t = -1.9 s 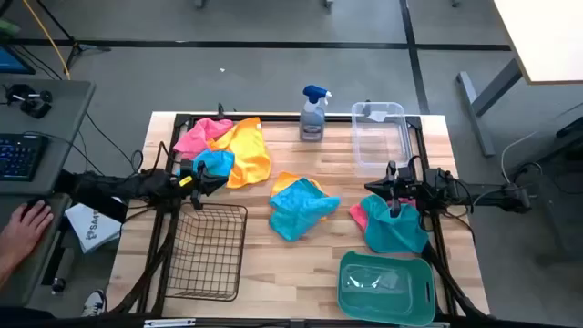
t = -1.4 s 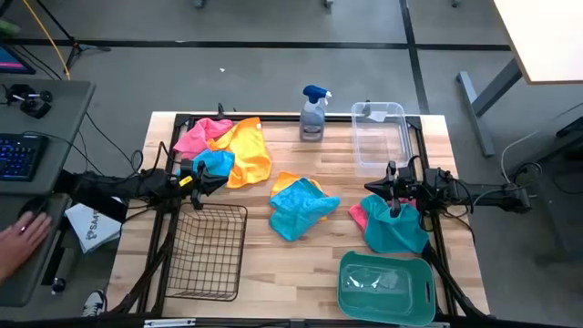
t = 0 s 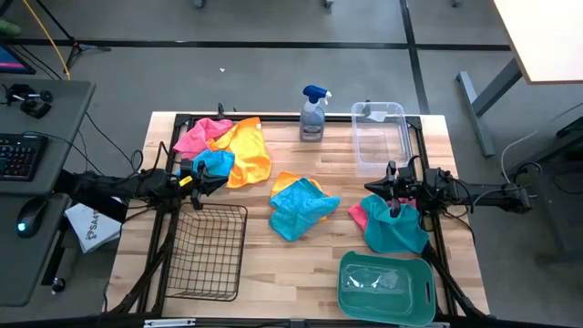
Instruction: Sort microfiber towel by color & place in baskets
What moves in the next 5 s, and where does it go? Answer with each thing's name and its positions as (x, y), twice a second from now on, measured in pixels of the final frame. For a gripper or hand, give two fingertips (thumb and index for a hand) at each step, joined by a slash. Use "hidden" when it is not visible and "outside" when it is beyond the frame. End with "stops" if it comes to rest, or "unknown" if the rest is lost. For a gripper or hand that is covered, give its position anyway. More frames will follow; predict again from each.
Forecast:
robot's right gripper: (365, 186)/(365, 186) (365, 186)/(365, 186) (365, 186)/(365, 186) (365, 186)/(365, 186) (365, 186)/(365, 186) (365, 186)/(365, 186) (365, 186)/(365, 186) (365, 186)/(365, 186) (385, 151)/(385, 151) (377, 135)/(377, 135) (316, 186)/(320, 178)

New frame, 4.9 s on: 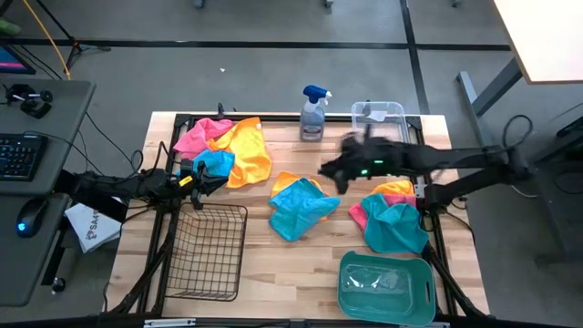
blue microfiber towel: (302, 209) (302, 209) (302, 209) (297, 189) (353, 128) (374, 122) (377, 139) (380, 129) (381, 134) (378, 144) (377, 144)
robot's right gripper: (318, 173)/(321, 168) (316, 213)/(314, 199) (314, 214)/(311, 202) (308, 169)/(308, 169) (378, 93)/(378, 93) (384, 103)/(384, 103) (385, 127)/(385, 127) (401, 108)/(401, 108) (394, 120)/(394, 120) (372, 141)/(372, 141) (373, 140)/(375, 137)

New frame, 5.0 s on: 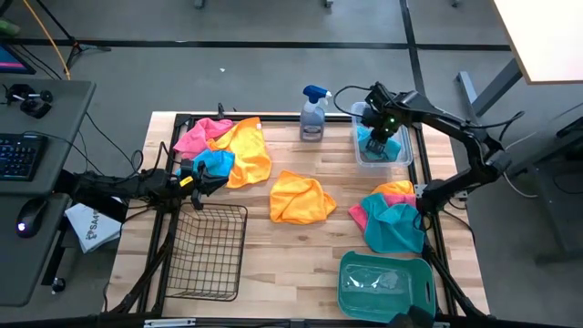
orange microfiber towel: (301, 199) (301, 199) (301, 199) (301, 199) (301, 199) (296, 198) (251, 193) (215, 226) (215, 236) (216, 247) (216, 247)
robot's right gripper: (373, 140)/(375, 137) (370, 134)/(378, 121) (322, 167)/(324, 151) (307, 201)/(308, 184) (297, 205)/(298, 189) (304, 204)/(304, 203) (259, 193)/(259, 193) (223, 221)/(223, 221) (217, 238)/(216, 236) (222, 238)/(220, 217) (292, 206)/(293, 186)

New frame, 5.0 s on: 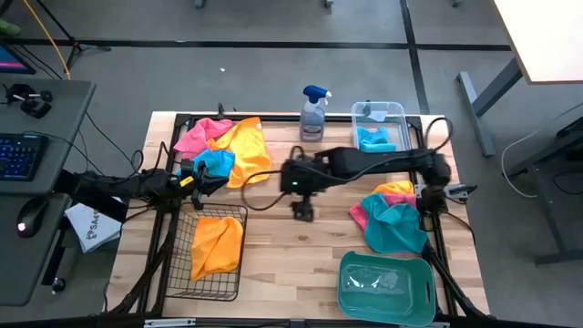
teal microfiber towel: (394, 225) (394, 225) (394, 225) (354, 209) (326, 210) (339, 226) (368, 148) (377, 129) (375, 138) stops
hand on the right: outside outside (551, 204)/(552, 213) (504, 109)/(504, 119) (438, 47)/(438, 56) (366, 15)/(355, 27) (317, 19)/(319, 26) outside outside outside outside
robot's right gripper: (292, 206)/(293, 186) (367, 217)/(380, 205) (384, 224)/(397, 213) (368, 210)/(368, 209) (349, 221)/(349, 221) (353, 217)/(353, 217) (385, 113)/(385, 113) (384, 116)/(384, 116) (377, 138)/(386, 133) (358, 180)/(369, 171) (372, 222)/(388, 214)

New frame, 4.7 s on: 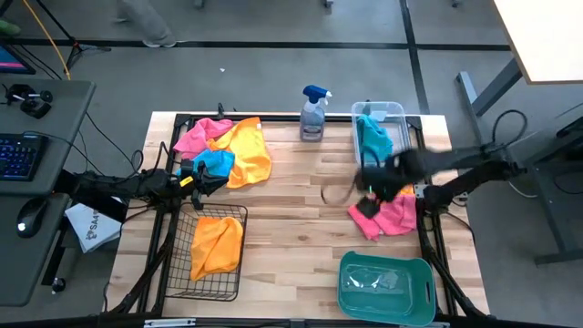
pink microfiber towel: (384, 215) (384, 215) (383, 216) (377, 221) (351, 244) (384, 266) (392, 272) (392, 294) (390, 293) (385, 288) (385, 287)
robot's right gripper: (366, 208)/(379, 196) (366, 223)/(381, 216) (372, 220)/(381, 214) (367, 200)/(367, 200) (354, 226)/(354, 226) (414, 264)/(414, 264) (408, 267)/(408, 267) (411, 292)/(411, 292) (388, 282)/(389, 282) (378, 291)/(388, 282) (343, 246)/(354, 237)

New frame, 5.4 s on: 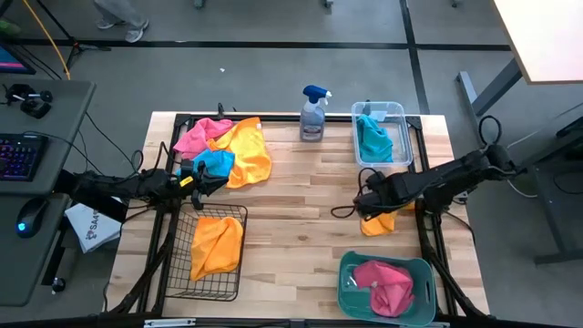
orange microfiber towel: (386, 206) (386, 206) (368, 215) (266, 200) (249, 214) (231, 228) (217, 240) (216, 244) (215, 248) stops
robot's left gripper: (228, 180)/(228, 180) (228, 180)/(228, 180) (228, 180)/(228, 180) (228, 180)/(228, 180) (228, 180)/(228, 180) (228, 180)/(228, 180) (228, 180)/(228, 180) (228, 180)/(228, 180) (228, 180)/(228, 180) (220, 157)/(220, 157) (216, 151)/(226, 158)
robot's right gripper: (373, 206)/(389, 198) (380, 204)/(396, 199) (360, 206)/(361, 206) (280, 202)/(280, 202) (220, 236)/(220, 236) (210, 230)/(210, 230) (218, 234)/(220, 223) (259, 235)/(259, 220) (317, 211)/(320, 196) (338, 215)/(348, 209) (332, 181)/(339, 170)

